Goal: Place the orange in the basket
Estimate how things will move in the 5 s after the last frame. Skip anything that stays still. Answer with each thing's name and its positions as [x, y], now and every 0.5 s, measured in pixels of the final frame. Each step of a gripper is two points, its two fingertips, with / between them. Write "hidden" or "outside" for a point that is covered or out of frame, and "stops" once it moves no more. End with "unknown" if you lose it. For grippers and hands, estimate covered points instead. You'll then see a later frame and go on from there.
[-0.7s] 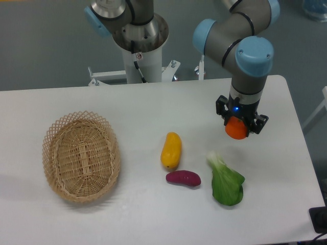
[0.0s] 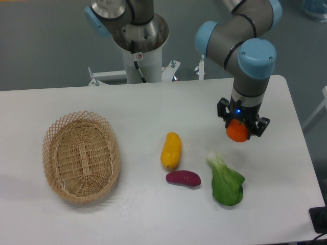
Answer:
orange: [238, 130] [218, 138] [198, 146] [165, 156] [118, 165] [89, 166] [79, 165] stops
gripper: [247, 135]/[229, 126] [235, 143]/[218, 133] [203, 152]/[187, 142] [178, 161]/[160, 152] [128, 171]/[111, 162] [96, 172]/[81, 163] [84, 171]/[68, 159] [85, 165]/[63, 150] [133, 165]/[107, 153] [187, 149]/[162, 135] [221, 138]/[194, 126]

